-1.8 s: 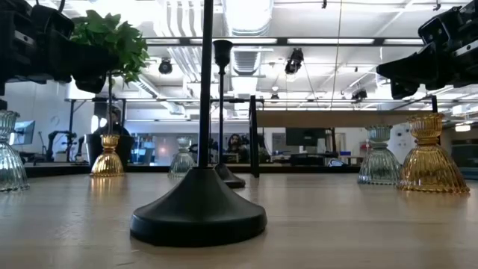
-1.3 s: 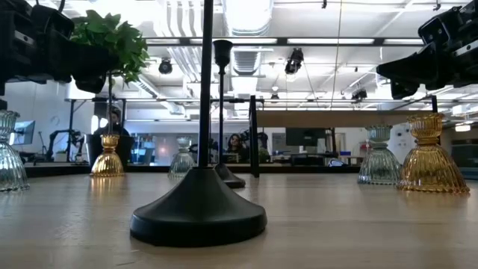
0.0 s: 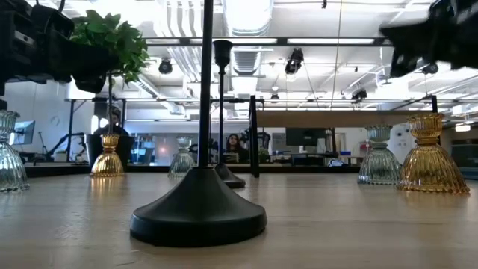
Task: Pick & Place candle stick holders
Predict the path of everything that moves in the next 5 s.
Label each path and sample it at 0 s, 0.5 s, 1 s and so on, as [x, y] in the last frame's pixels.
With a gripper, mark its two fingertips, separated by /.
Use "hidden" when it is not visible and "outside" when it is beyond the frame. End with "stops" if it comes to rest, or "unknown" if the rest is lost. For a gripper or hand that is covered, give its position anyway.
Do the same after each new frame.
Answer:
clear ribbed glass candle holder: [379, 156] [379, 156] [379, 156] [379, 156] [379, 156] [379, 156] [379, 156] [379, 155] [379, 153] [367, 131] [347, 89]
robot's right gripper: [381, 24]/[381, 24] outside [361, 2]/[361, 2] [375, 72]/[376, 73] [378, 104]/[384, 106] [380, 116]/[388, 119] [379, 131]/[388, 133] [381, 138]/[383, 139] [379, 132]/[380, 132] [375, 123]/[375, 124] [350, 68]/[351, 69]

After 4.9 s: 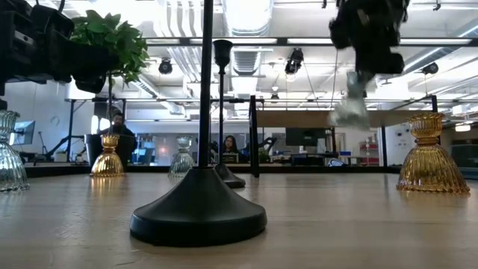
clear ribbed glass candle holder: [352, 102] [338, 56] [358, 73] [361, 94] [366, 104] stops
robot's right gripper: [357, 82]/[357, 83] [348, 35]/[348, 36] [361, 60]/[361, 60] [364, 84]/[364, 84] [368, 93]/[368, 94] [372, 98]/[372, 98] [374, 98]/[375, 98] [375, 99]/[375, 99] [374, 100]/[377, 100] [371, 98]/[378, 99] [369, 88]/[377, 89]

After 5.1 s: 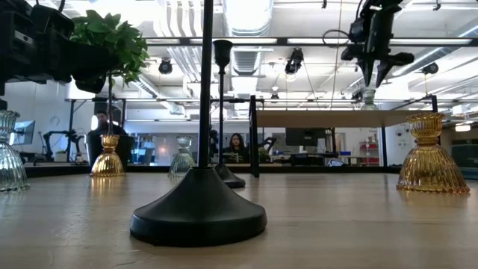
amber ribbed glass candle holder: [431, 155] [431, 155] [431, 155] [431, 155] [431, 155] [431, 155] [431, 154] [418, 140] [388, 105] [358, 69] [360, 80]
robot's right gripper: [367, 85]/[375, 86] [347, 28]/[350, 31] [355, 2]/[355, 7] [401, 12]/[399, 18] [418, 48]/[415, 54] [410, 59]/[403, 71] [435, 100]/[428, 107] [427, 133]/[422, 137] [408, 99]/[408, 100] [360, 58]/[361, 59] [360, 79]/[360, 79]

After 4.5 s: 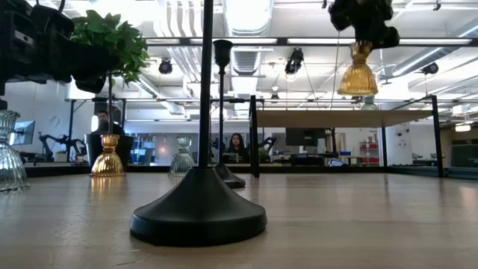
amber ribbed glass candle holder: [358, 69] [360, 80] [361, 90] [362, 100] stops
robot's right gripper: [360, 58]/[361, 59] [360, 79]/[360, 79] [363, 90]/[364, 90] [362, 91]/[364, 92] [362, 92]/[365, 92] [362, 92]/[366, 93] [359, 89]/[367, 91] [358, 76]/[364, 78] [369, 16]/[372, 20] outside outside

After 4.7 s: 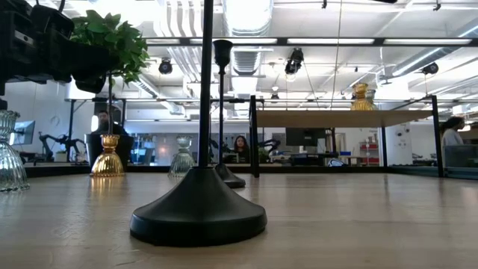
robot's left gripper: [119, 71]/[110, 65] [119, 71]/[110, 65] [113, 3]/outside [131, 36]/[127, 25] [153, 56]/[150, 47] [170, 86]/[171, 83] [178, 115]/[181, 116] [182, 125]/[184, 129] [180, 131]/[183, 136] [182, 141]/[184, 145] [181, 136]/[182, 136]
robot's right gripper: outside outside outside outside outside outside/[364, 2] [361, 1]/[362, 4] stops

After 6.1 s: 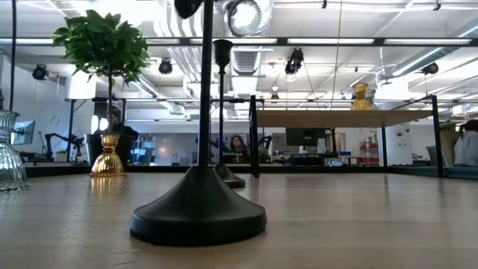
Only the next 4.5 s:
clear ribbed glass candle holder: [240, 13] [268, 14] [288, 3] [310, 2] [333, 5] [356, 7] [381, 48] [396, 78] [402, 88] [402, 90]
robot's left gripper: outside outside outside outside outside [241, 6]/outside outside [208, 12]/[214, 6] stops
robot's right gripper: outside outside outside outside outside [332, 5]/[337, 9] [371, 52]/[379, 54] [382, 74]/[391, 74] [389, 82]/[398, 82] [390, 84]/[399, 85]

